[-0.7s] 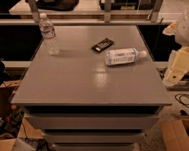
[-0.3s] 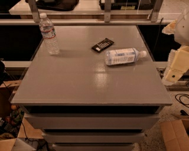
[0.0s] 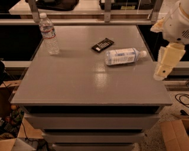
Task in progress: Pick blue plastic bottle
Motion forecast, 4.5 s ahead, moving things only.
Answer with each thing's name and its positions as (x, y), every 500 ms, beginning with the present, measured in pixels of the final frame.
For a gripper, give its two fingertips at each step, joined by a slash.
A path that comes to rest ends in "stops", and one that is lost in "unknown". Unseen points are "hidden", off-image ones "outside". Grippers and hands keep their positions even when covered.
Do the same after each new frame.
plastic bottle with blue and white label: (124, 57) (124, 57) (124, 57) (124, 57) (124, 57) (125, 54) (126, 51) (126, 46) (125, 38) (123, 32)
robot gripper: (158, 78)/(152, 30) (145, 70)/(132, 30) (137, 68)/(119, 33) (133, 67)/(114, 38) (128, 67)/(115, 44) (128, 63)/(117, 44) (127, 59)/(120, 43) (127, 53)/(121, 40) (128, 46)/(119, 32) (129, 40)/(118, 25)

